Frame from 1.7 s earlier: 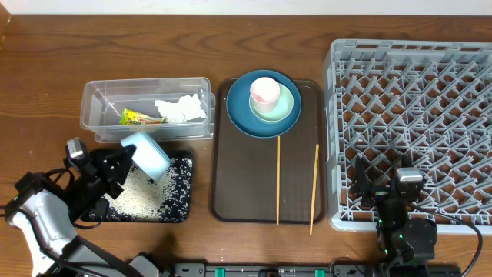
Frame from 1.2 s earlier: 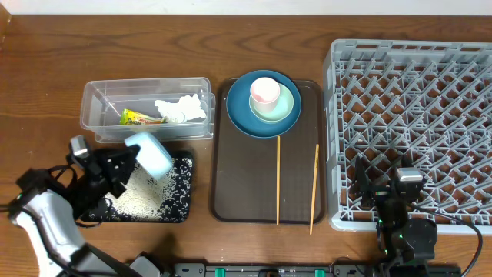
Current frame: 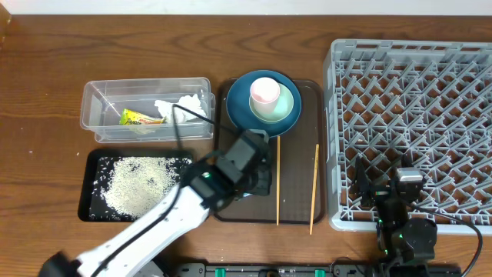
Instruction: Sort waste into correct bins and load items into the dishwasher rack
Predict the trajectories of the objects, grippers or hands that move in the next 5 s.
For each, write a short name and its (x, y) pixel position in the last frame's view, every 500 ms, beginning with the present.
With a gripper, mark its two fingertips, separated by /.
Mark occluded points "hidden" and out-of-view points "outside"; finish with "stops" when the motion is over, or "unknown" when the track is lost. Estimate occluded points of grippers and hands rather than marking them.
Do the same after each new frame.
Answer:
robot's left gripper: (263, 173)/(264, 173) (256, 173)/(264, 174) (250, 164)/(269, 166) (181, 134)/(211, 125) (171, 146)/(205, 134) stops
robot's right gripper: (358, 158)/(400, 157) (358, 158)/(400, 157) (358, 158)/(400, 157) (358, 158)/(399, 157) (368, 156)/(409, 159) (352, 126)/(393, 134) (313, 138)/(322, 140) (282, 171)/(290, 173) (278, 184)/(285, 186) (278, 185)/(283, 186) (273, 183)/(280, 184)

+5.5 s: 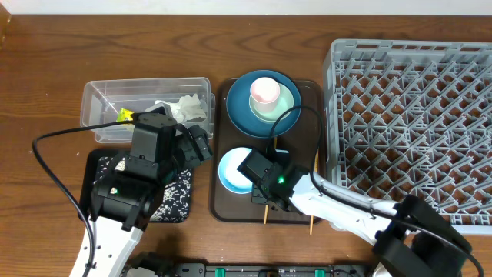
wooden chopstick: (270, 180) (270, 180) (271, 180) (272, 180) (275, 180) (279, 179) (311, 161) (360, 126) (358, 121) (346, 134) (346, 137)
dark blue plate: (264, 104) (264, 104) (264, 104) (264, 104) (264, 104) (264, 104) (259, 104) (253, 104) stops
mint green bowl: (271, 103) (271, 103) (271, 103) (271, 103) (271, 103) (271, 103) (267, 103) (261, 103) stops
pink cup: (264, 93) (264, 93) (264, 93) (264, 93) (264, 93) (264, 93) (260, 93) (254, 93) stops
robot's right gripper: (264, 191)/(271, 192) (267, 188)/(276, 190) (266, 181)/(276, 182) (269, 182)/(274, 183) (271, 183)/(275, 184) (275, 185)/(275, 185) (304, 163)/(304, 163) (376, 133)/(376, 133) (354, 126)/(355, 125) (345, 129)/(355, 128) (315, 148)/(320, 149)

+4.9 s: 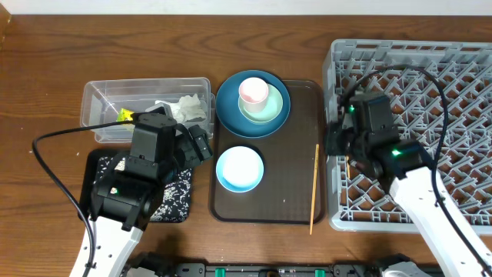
wooden chopstick: (314, 189) (314, 189) (314, 189) (314, 189) (314, 189) (314, 189) (314, 188) (314, 187) (328, 167) (343, 147) (353, 132)
robot's right gripper: (321, 136)/(327, 137) (291, 172)/(296, 172) (300, 190)/(300, 190) (305, 196)/(310, 197) (308, 195)/(315, 196) (310, 196)/(314, 196) (313, 199)/(314, 199) (312, 194)/(312, 194) (324, 149)/(324, 149) (353, 140)/(353, 140) (351, 137)/(355, 137)

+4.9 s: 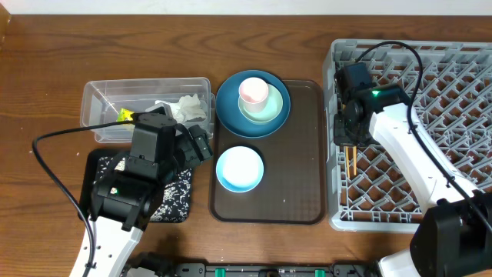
robot's left gripper: (171, 146)/(205, 134) (171, 146)/(205, 134) (171, 146)/(205, 134) (171, 146)/(205, 134) (171, 146)/(205, 134) (171, 146)/(205, 134) (171, 146)/(205, 134) (171, 146)/(205, 134) (149, 143)/(185, 128) (86, 155)/(123, 131) (82, 155)/(119, 131)
robot's right gripper: (353, 138)/(354, 138) (350, 137)/(354, 137) (331, 140)/(336, 140) (332, 140)/(334, 140) (345, 139)/(346, 139) (342, 140)/(342, 140) (331, 141)/(332, 141) (277, 156)/(292, 155) (241, 177)/(260, 171) (220, 180)/(235, 171) (221, 180)/(228, 174)

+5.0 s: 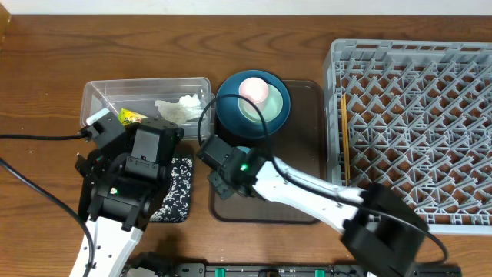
light blue bowl: (239, 169) (239, 172) (250, 173) (262, 170) (265, 169) (265, 169) (266, 169) (269, 166) (271, 165) (321, 102) (352, 65)
robot's right gripper: (221, 180)/(228, 174) (221, 184)/(228, 178) (261, 174)/(268, 169) (267, 164)/(276, 159) (243, 169)/(261, 160) (240, 187)/(257, 177) (241, 184)/(256, 175) (249, 181)/(250, 180) (252, 176)/(252, 176) (301, 107)/(301, 107) (372, 50)/(372, 50)

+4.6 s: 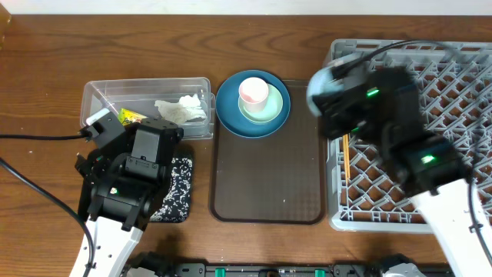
light blue bowl: (331, 89) (358, 58) (370, 46) (360, 60) (367, 66) (378, 70) (390, 75) (376, 89) (375, 95) stops
robot's right gripper: (319, 95)/(319, 95) (377, 46)/(377, 46) (365, 54)/(365, 54) (359, 65)/(359, 65) (364, 65)/(364, 65) (381, 69)/(381, 69) (412, 73)/(410, 76) (425, 75)/(421, 79) (426, 60)/(424, 62) (402, 31)/(402, 36) (349, 76)/(349, 76)

